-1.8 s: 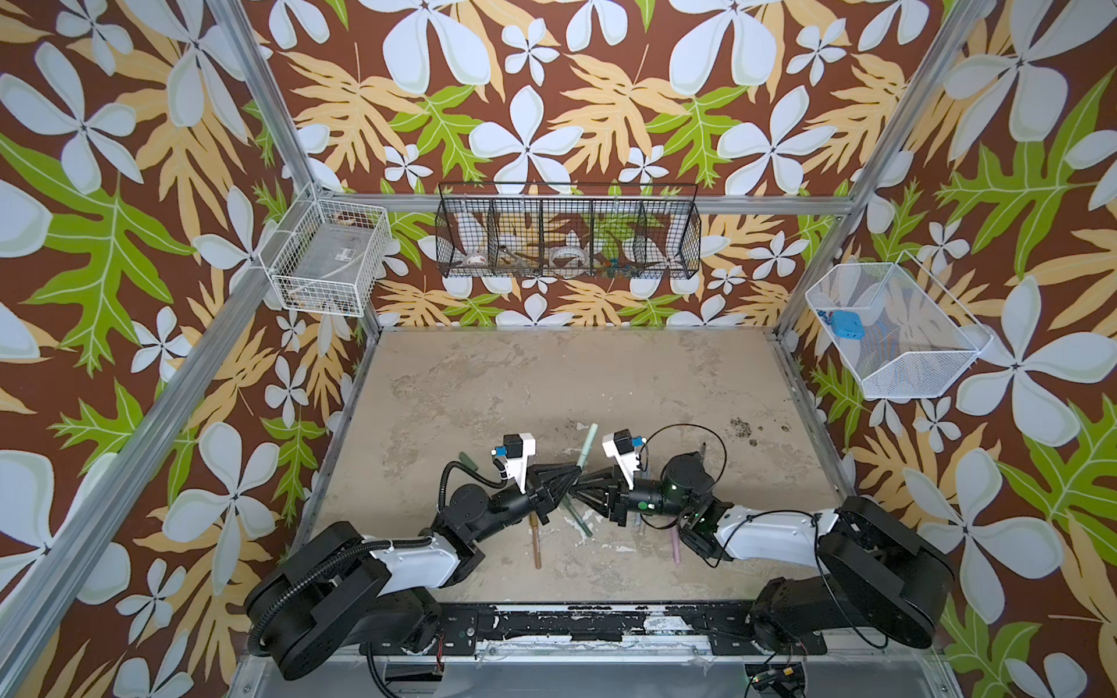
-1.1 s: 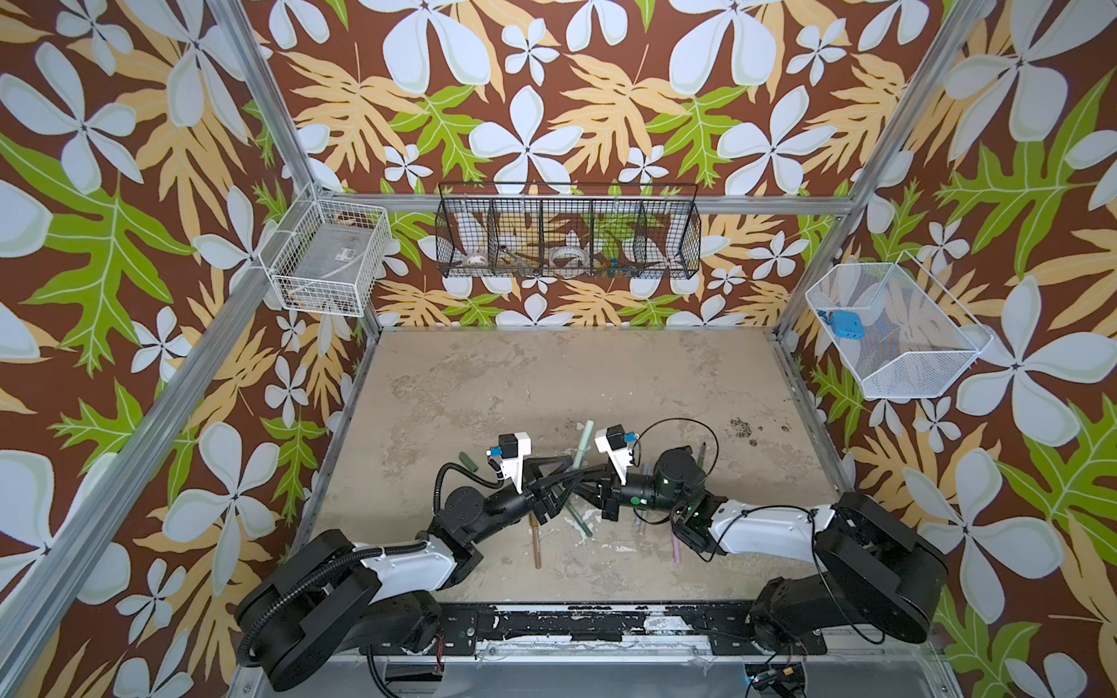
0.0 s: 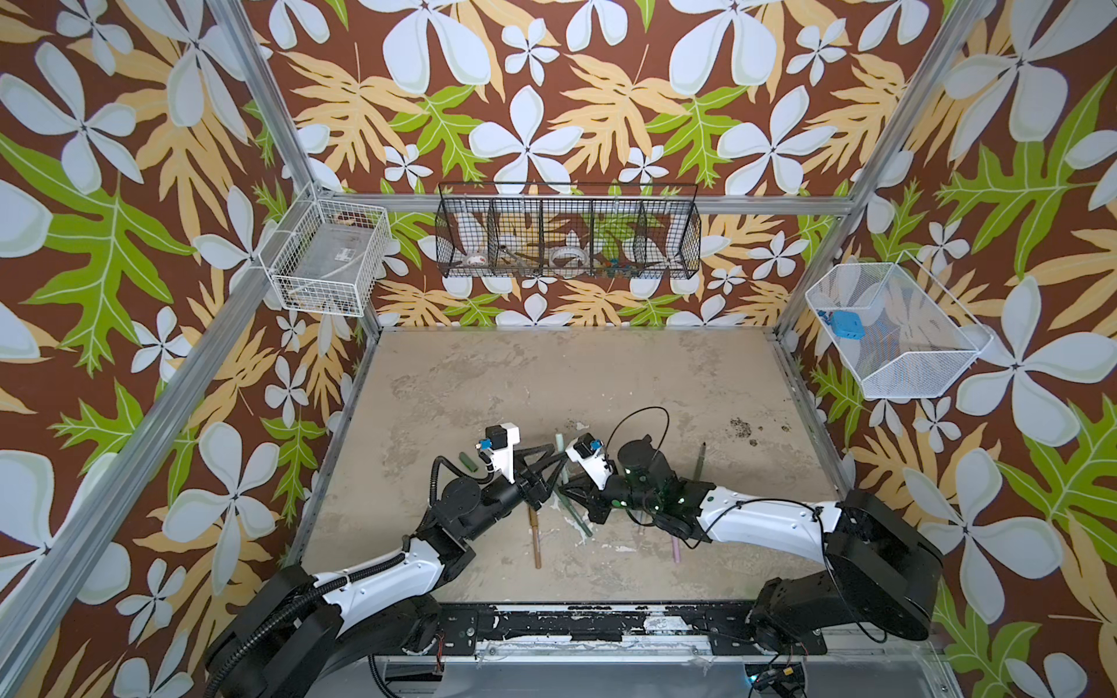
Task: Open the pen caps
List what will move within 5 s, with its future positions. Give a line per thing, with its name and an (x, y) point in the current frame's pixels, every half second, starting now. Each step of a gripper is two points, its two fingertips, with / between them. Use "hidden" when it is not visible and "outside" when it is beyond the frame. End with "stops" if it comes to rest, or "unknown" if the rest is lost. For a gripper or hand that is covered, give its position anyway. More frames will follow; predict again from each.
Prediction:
light green pen body: (560, 475) (558, 478) (556, 482) (555, 485) (558, 489) (562, 494) (562, 496) (560, 497) stops
light green pen cap: (560, 447) (557, 450) (552, 454) (547, 456) (549, 460) (556, 466) (557, 468) (553, 468) (548, 464) (538, 464) (527, 459)
robot's left gripper: (554, 447)/(566, 455) (551, 446)/(561, 452) (549, 447)/(559, 453) (554, 449)/(557, 451) (557, 456)/(561, 459) (568, 462)/(570, 465) (568, 461)/(571, 466) (567, 460)/(571, 465) (562, 457)/(565, 460) (546, 454)/(549, 456) (538, 447)/(541, 449)

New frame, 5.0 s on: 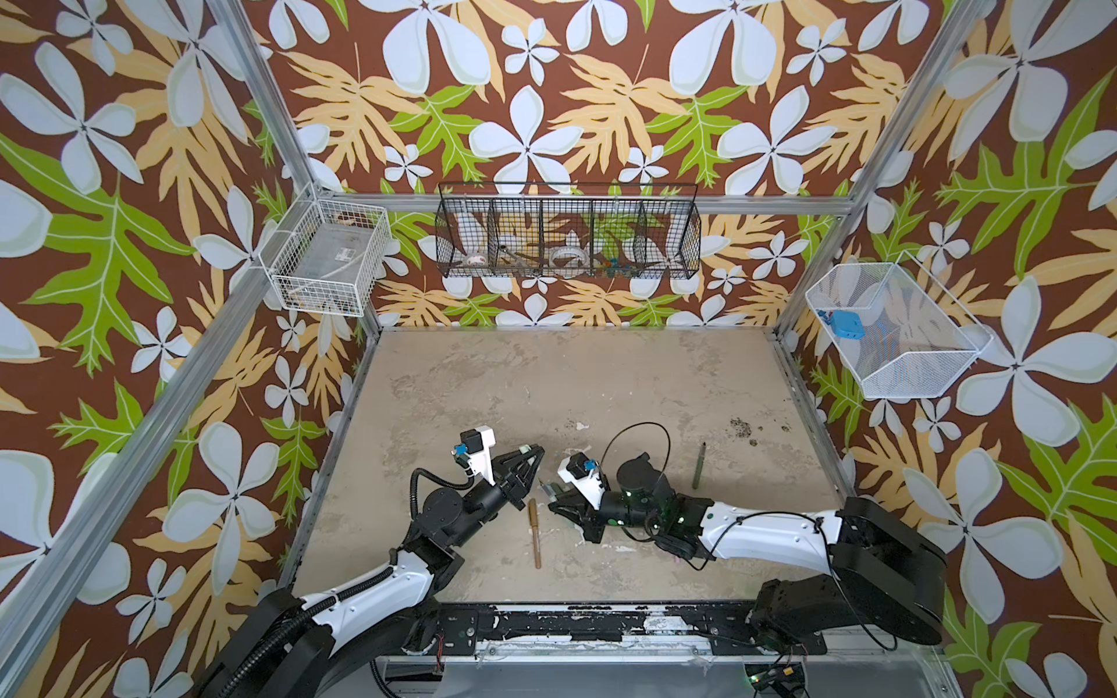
light green pen body: (553, 499) (585, 469) (663, 447) (709, 447) hidden (709, 457) stops
green pen body: (574, 515) (574, 515) (574, 515) (574, 515) (574, 515) (574, 515) (574, 515) (574, 515) (574, 515) (576, 511) (584, 492)
green pen cap: (558, 494) (558, 494) (558, 494) (558, 494) (558, 494) (558, 494) (558, 494) (558, 494) (558, 494) (561, 490) (572, 471)
robot's left gripper: (538, 447)/(541, 449) (519, 435)/(523, 435) (491, 440)/(496, 438) (483, 445)/(487, 443) (483, 449)/(487, 447) (477, 453)/(496, 446) (494, 443)/(525, 438) (521, 454)/(547, 451) (514, 471)/(541, 465) (515, 483)/(543, 477) (518, 475)/(545, 467)
robot's right gripper: (550, 505)/(551, 503) (578, 474)/(579, 473) (654, 442)/(657, 442) (710, 448)/(713, 448) (725, 460)/(727, 461) (715, 454)/(732, 464) (692, 434)/(712, 439) (594, 469)/(612, 458) (582, 525)/(597, 511) (580, 530)/(592, 519) (592, 509)/(593, 508)

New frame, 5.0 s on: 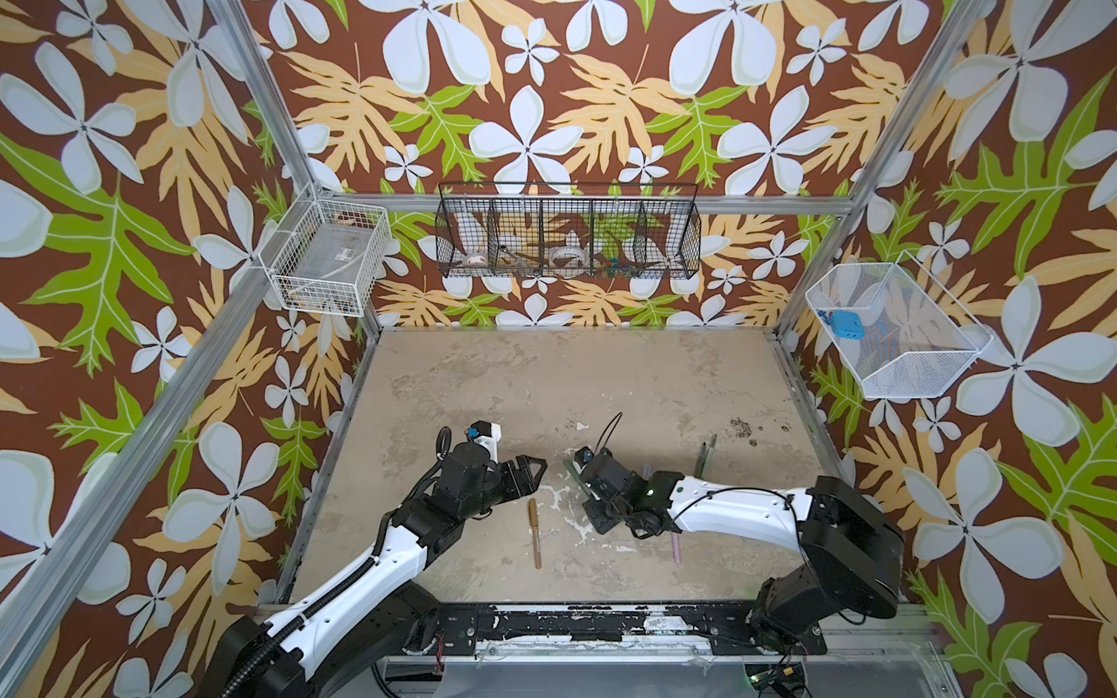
green pen body: (585, 490) (595, 449) (587, 448) (576, 461) (567, 470) (568, 476) (570, 481) stops
green pen cap: (572, 469) (585, 425) (574, 423) (560, 438) (552, 449) (552, 455) stops
robot's left gripper: (519, 474)/(546, 465) (543, 439)/(564, 437) (545, 440)/(565, 449) (550, 441)/(564, 451) (551, 442)/(559, 448) (557, 447)/(559, 449) (561, 453)/(563, 456) (565, 457)/(567, 460) (570, 461)/(572, 464) (571, 461)/(572, 464) (564, 453)/(566, 456)
robot's right gripper: (594, 504)/(595, 503) (600, 453)/(602, 453) (590, 462)/(592, 461) (580, 477)/(580, 476) (575, 485)/(575, 484) (574, 487)/(577, 481) (580, 489)/(587, 473) (575, 493)/(579, 479) (571, 492)/(573, 484) (570, 491)/(571, 488) (572, 480)/(573, 478)

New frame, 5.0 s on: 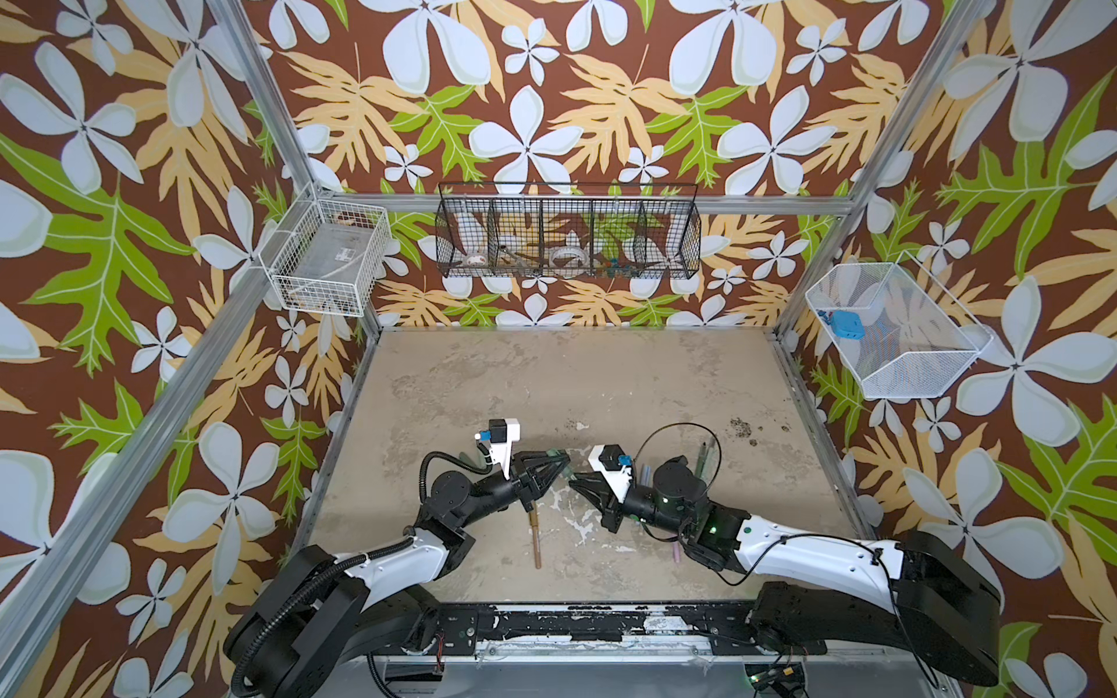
green pen body: (576, 482) (574, 484) (572, 485) (571, 483) (571, 480) (581, 476) (584, 488) (582, 463) (587, 418) (594, 401) (597, 403)
green pen cap: (558, 459) (555, 463) (553, 463) (549, 461) (548, 462) (557, 457) (567, 466) (571, 440) (580, 391) (586, 373) (589, 376)
robot's left gripper: (565, 453)/(567, 457) (562, 457)/(564, 460) (560, 456)/(562, 459) (557, 454)/(560, 457) (556, 457)/(558, 460) (565, 452)/(567, 456) (577, 466)/(578, 470) (579, 455)/(581, 459) (589, 376)/(591, 380) (601, 371)/(604, 374) (604, 377)/(607, 380)
robot's right gripper: (572, 481)/(573, 478) (573, 484)/(574, 481) (572, 482)/(573, 480) (574, 478)/(576, 476) (576, 483)/(577, 481) (586, 496)/(599, 469) (577, 497)/(583, 482) (576, 483)/(577, 480) (579, 413)/(581, 411) (592, 414)/(594, 412) (598, 419)/(601, 417)

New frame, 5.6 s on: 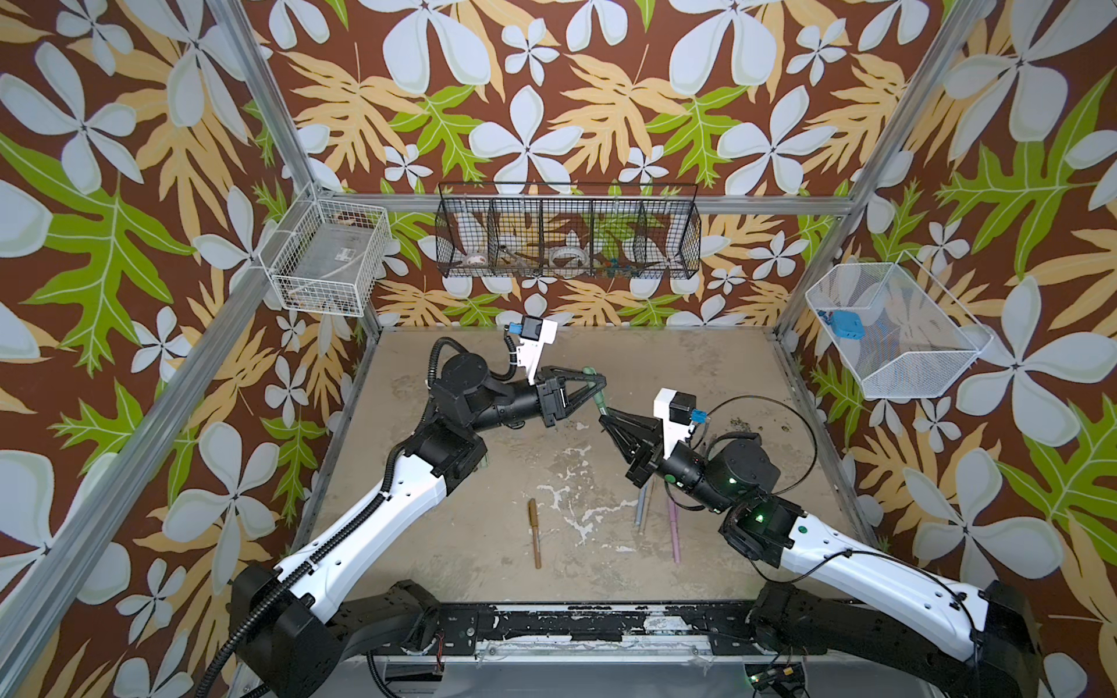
green pen body: (600, 405) (599, 400) (594, 389) (594, 385) (600, 395) (606, 400) (613, 403) (617, 422) (649, 424) (701, 421) (726, 452)
green pen cap: (592, 379) (589, 370) (581, 359) (582, 357) (592, 370) (599, 376) (605, 378) (600, 355) (567, 364) hidden hidden
robot's left gripper: (599, 375)/(602, 376) (599, 370)/(601, 372) (573, 318)/(576, 320) (593, 354)/(595, 357) (605, 368)/(607, 372) (607, 373)/(609, 376) (613, 373)/(615, 375) (607, 354)/(609, 355) (587, 335)/(591, 336) (529, 403)/(534, 401) (510, 439)/(515, 438)
robot's right gripper: (599, 422)/(600, 420) (601, 423)/(603, 421) (593, 457)/(594, 456) (597, 425)/(615, 403) (587, 405)/(593, 398) (596, 412)/(599, 410) (607, 416)/(609, 413) (612, 426)/(616, 424) (626, 435)/(628, 433) (692, 422)/(695, 422) (719, 451)/(722, 452)

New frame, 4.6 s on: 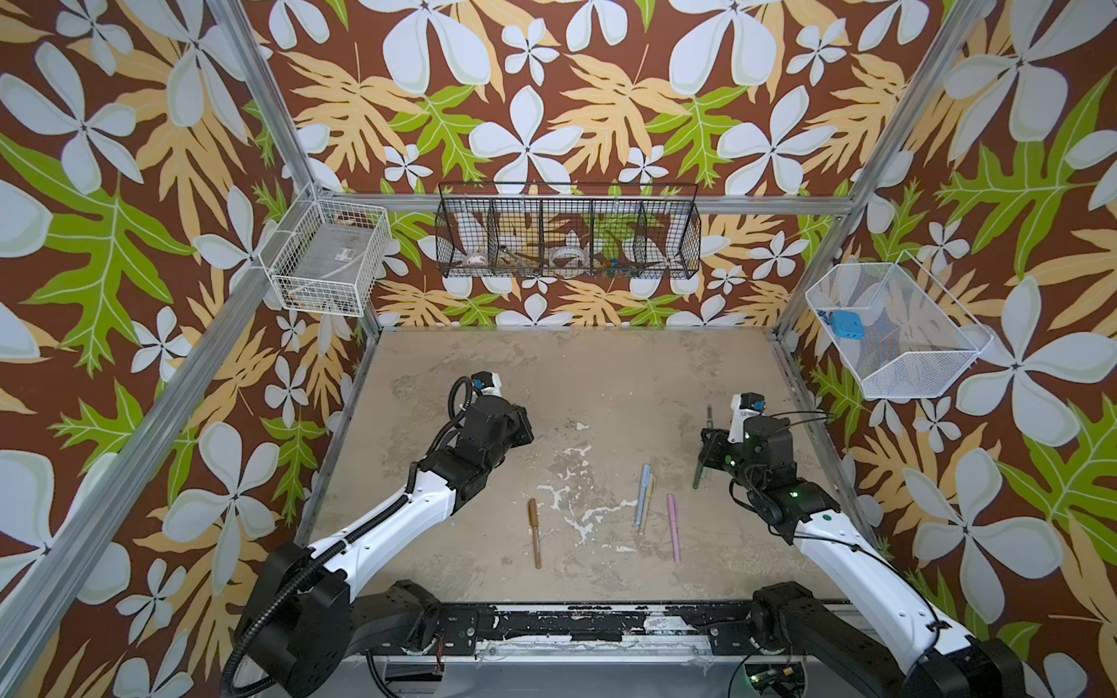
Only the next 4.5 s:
green pen body: (710, 433) (730, 457) (730, 467) (730, 469) (730, 469) hidden (730, 469) stops
robot's left gripper: (520, 412)/(525, 411) (509, 440)/(514, 439) (501, 444)/(506, 443) (493, 448)/(498, 446) (488, 448)/(504, 444) (522, 443)/(546, 443) (594, 481)/(612, 491) (602, 487)/(618, 499) stops
robot's right gripper: (702, 432)/(705, 432) (728, 455)/(730, 456) (729, 467)/(732, 469) (724, 469)/(731, 473) (728, 446)/(743, 453) (685, 441)/(700, 443) (669, 491)/(687, 491) (675, 520)/(690, 521) (672, 528)/(681, 528) (673, 523)/(674, 523)

